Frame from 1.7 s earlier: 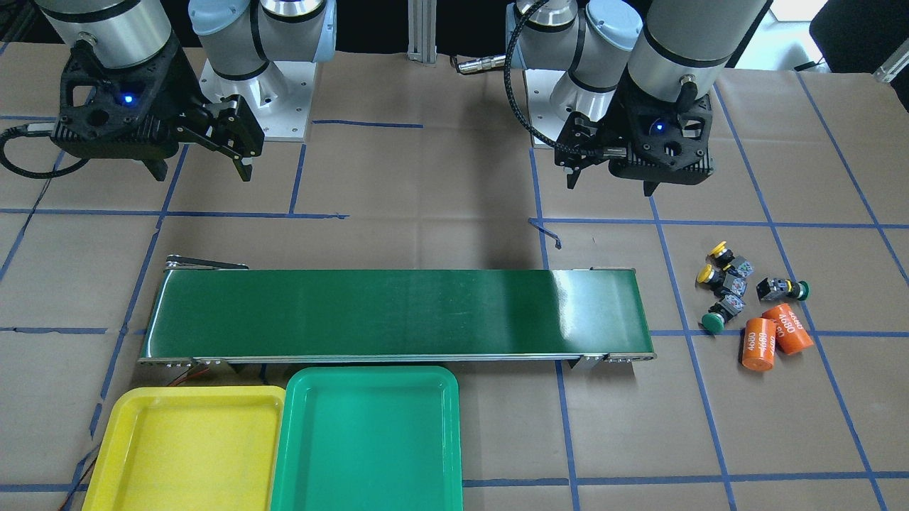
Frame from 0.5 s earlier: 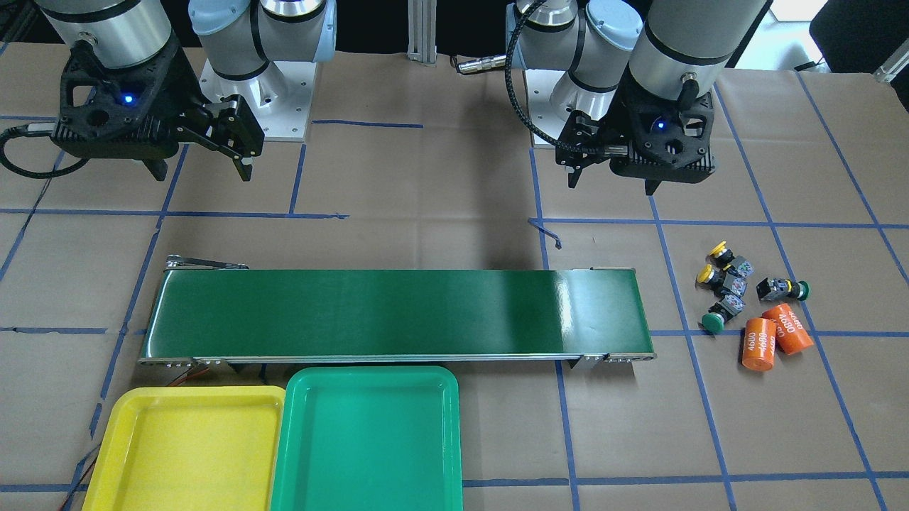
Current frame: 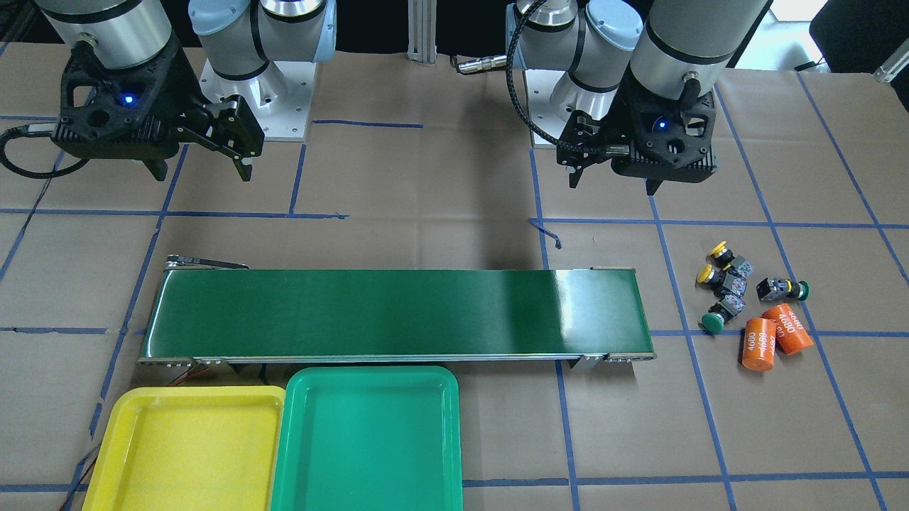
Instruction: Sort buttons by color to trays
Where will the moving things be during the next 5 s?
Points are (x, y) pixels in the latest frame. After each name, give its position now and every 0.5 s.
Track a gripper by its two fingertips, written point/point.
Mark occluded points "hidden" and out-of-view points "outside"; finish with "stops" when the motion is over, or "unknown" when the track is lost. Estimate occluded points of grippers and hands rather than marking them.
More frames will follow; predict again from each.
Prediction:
orange cylinder: (758, 343) (758, 343) (758, 343) (758, 343) (758, 343) (758, 343) (758, 343) (759, 344) (761, 346) (768, 349) (694, 323)
robot's left gripper: (644, 190)/(575, 183) (645, 190)/(576, 183) (646, 189)/(576, 181) (662, 189)/(592, 181) (736, 218)/(670, 208) (795, 291)/(733, 272) (809, 346)/(754, 324) (785, 356)/(738, 336) (772, 357)/(740, 345) (772, 358)/(745, 347) (688, 333)/(664, 310)
robot's right gripper: (246, 176)/(168, 176) (246, 177)/(168, 176) (246, 176)/(168, 176) (246, 177)/(168, 176) (246, 176)/(168, 176) (247, 176)/(169, 175) (247, 176)/(170, 176) (248, 176)/(170, 176) (250, 169)/(172, 181) (258, 164)/(188, 194) (271, 151)/(230, 202)

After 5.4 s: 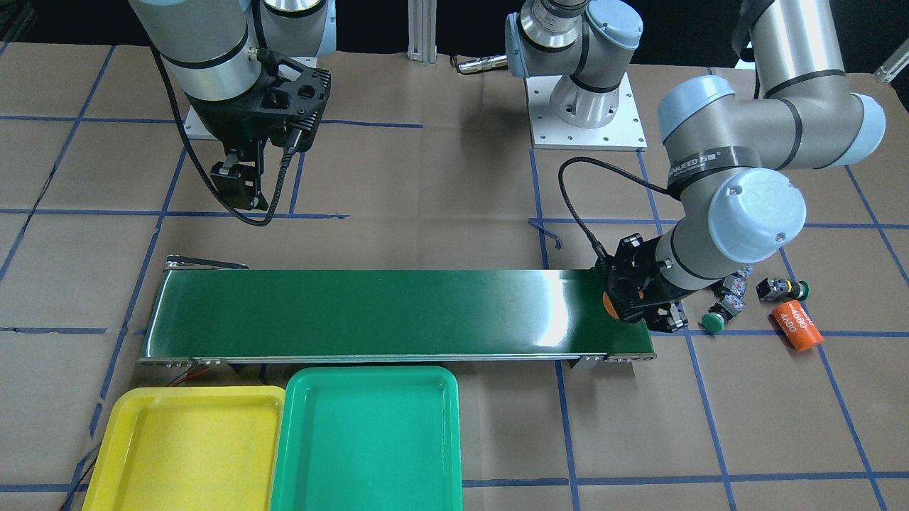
orange cylinder: (628, 299) (597, 308) (568, 311) (539, 310) (510, 310) (481, 309) (453, 309) (425, 309) (393, 309) (358, 309) (325, 309)
green push button: (721, 314) (721, 314) (721, 314) (721, 314) (721, 314) (721, 313) (721, 312) (721, 311) (675, 308) (595, 303) (565, 304)
robot's left gripper: (629, 313)/(616, 285) (597, 320)/(589, 292) (597, 328)/(580, 280) (689, 320)/(654, 274) (746, 320)/(704, 282) (744, 334)/(704, 300) (731, 327)/(706, 306) (729, 320)/(711, 305) (689, 316)/(671, 297) (601, 312)/(591, 290) (573, 314)/(566, 293)
robot's right gripper: (284, 151)/(263, 207) (291, 185)/(278, 240) (294, 197)/(280, 250) (299, 194)/(286, 247) (303, 200)/(291, 252) (326, 237)/(320, 289) (364, 260)/(365, 310) (356, 241)/(356, 293) (331, 198)/(329, 252) (327, 191)/(324, 246) (327, 190)/(324, 244)

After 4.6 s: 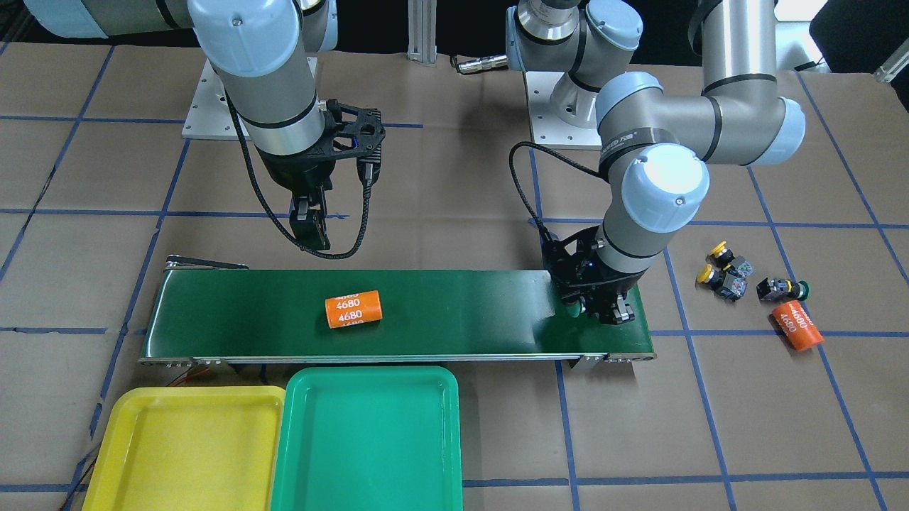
orange cylinder: (354, 309) (321, 309) (289, 309) (257, 309) (228, 310) (199, 311) (170, 312) (118, 331) (77, 346) stops
green push button: (587, 302) (562, 304) (538, 306) (514, 308) (488, 308) (461, 307) (435, 307) (401, 307) (369, 310) (342, 318) (316, 326)
yellow push button: (721, 281) hidden hidden hidden hidden hidden (721, 281) (725, 282) (720, 283) (688, 287) (656, 291)
robot's left gripper: (596, 312)/(586, 290) (573, 315)/(565, 293) (597, 325)/(576, 281) (699, 311)/(664, 268) (722, 298)/(701, 254) (712, 310)/(704, 266) (706, 301)/(699, 258) (707, 296)/(700, 253) (706, 288)/(703, 269) (706, 292)/(701, 272) (671, 299)/(663, 278)
robot's right gripper: (327, 191)/(324, 245) (327, 190)/(324, 244) (328, 189)/(324, 243) (331, 191)/(328, 245) (354, 222)/(350, 275) (404, 259)/(399, 309) (419, 270)/(417, 319) (404, 277)/(405, 326) (372, 284)/(369, 331) (339, 303)/(337, 331) (307, 309)/(305, 331)

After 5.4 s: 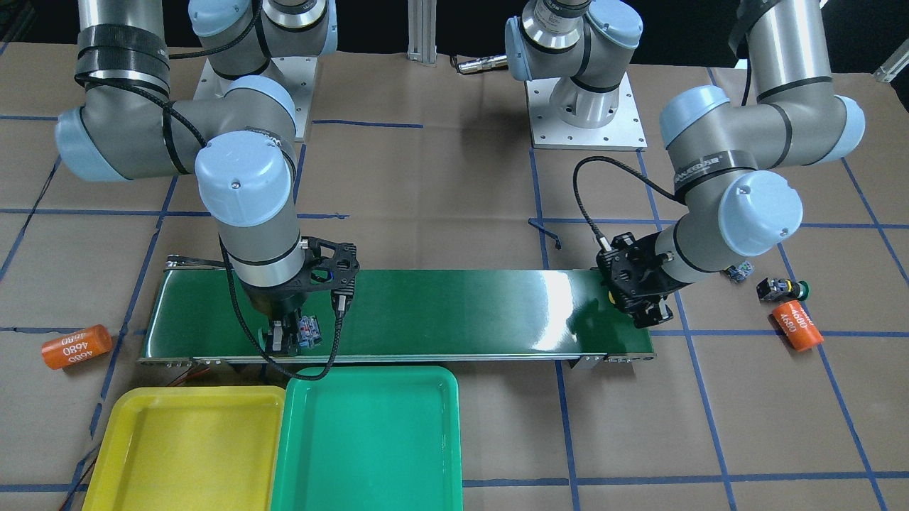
green push button: (295, 332) (276, 421) (317, 467) (340, 463) (362, 457) (378, 453) stops
yellow push button: (631, 294) (594, 308) (569, 309) (539, 309) (509, 309) (478, 309) (449, 309) (427, 309) (398, 309) (364, 309) (322, 313)
yellow push button: (730, 263) (730, 263) (730, 263) (730, 263) (730, 263) (730, 263) (730, 262) (729, 260) (732, 260) (737, 261) (669, 281)
robot's left gripper: (617, 305)/(607, 283) (590, 318)/(578, 291) (639, 317)/(619, 268) (710, 287)/(703, 239) (724, 271)/(728, 226) (733, 266)/(741, 224) (729, 278)/(738, 239) (727, 273)/(731, 254) (740, 274)/(741, 253) (733, 279)/(726, 257) (675, 301)/(663, 278)
robot's right gripper: (298, 326)/(295, 349) (282, 406)/(278, 433) (323, 459)/(318, 487) (377, 422)/(369, 461) (349, 327)/(335, 387) (339, 244)/(330, 299) (374, 254)/(369, 306) (399, 267)/(396, 318) (391, 272)/(392, 322) (360, 280)/(356, 329) (332, 295)/(328, 331)

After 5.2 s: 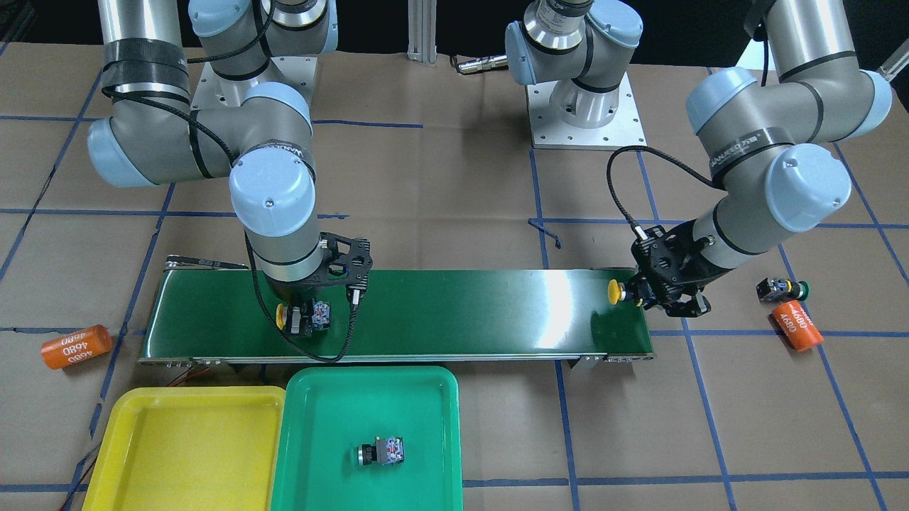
yellow push button: (303, 315) (245, 329) (217, 394) (201, 438) (214, 430) stops
yellow push button: (633, 291) (598, 295) (568, 297) (540, 298) (519, 298) (488, 299) (460, 299) (433, 299) (394, 302) (354, 304) (319, 307)
robot's left gripper: (644, 304)/(631, 281) (605, 307)/(594, 284) (642, 319)/(619, 272) (723, 309)/(709, 259) (778, 303)/(772, 255) (817, 298)/(785, 255) (825, 311)/(778, 288) (815, 314)/(769, 303) (808, 322)/(763, 313) (806, 331)/(766, 324) (801, 332)/(776, 326)
robot's right gripper: (310, 305)/(307, 328) (242, 329)/(236, 355) (207, 410)/(199, 439) (209, 419)/(200, 454) (212, 354)/(193, 417) (304, 276)/(291, 332) (362, 261)/(352, 315) (418, 270)/(411, 320) (410, 280)/(406, 326) (374, 293)/(368, 332) (340, 303)/(336, 324)

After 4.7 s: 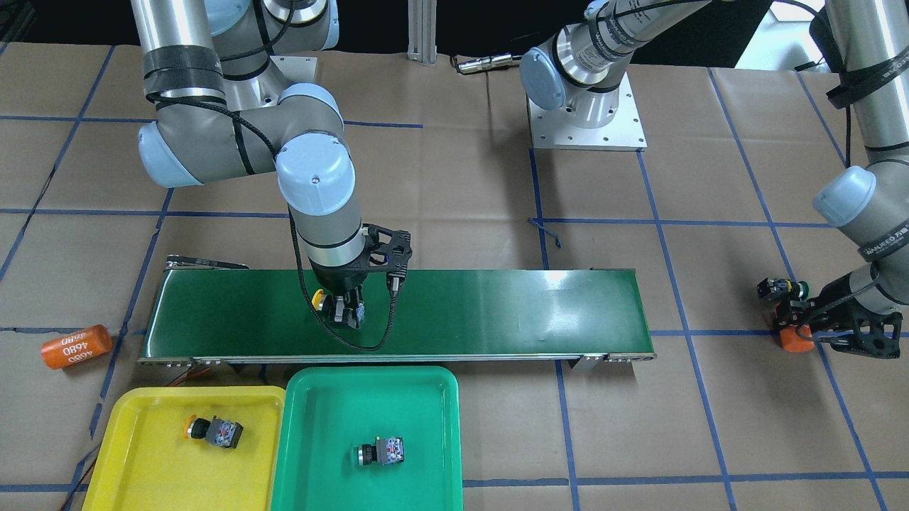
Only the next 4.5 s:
orange cylinder: (794, 328) (791, 328) (711, 324) (639, 318) (587, 310) (536, 301) (503, 302) (473, 303) (446, 302) (414, 303)
yellow push button: (337, 305) (306, 308) (254, 332) (214, 367) (204, 427) (194, 486) stops
robot's left gripper: (804, 331)/(771, 325) (789, 331)/(763, 321) (702, 336)/(682, 313) (597, 321)/(587, 293) (564, 310)/(558, 283) (572, 318)/(561, 275) (652, 315)/(628, 265) (733, 299)/(717, 249) (786, 291)/(780, 245) (797, 314)/(792, 271)
robot's right gripper: (358, 300)/(354, 326) (321, 303)/(316, 324) (268, 315)/(263, 338) (212, 406)/(206, 434) (205, 471)/(199, 501) (201, 422)/(184, 489) (237, 302)/(219, 365) (330, 227)/(314, 282) (340, 211)/(336, 264) (339, 220)/(341, 272)

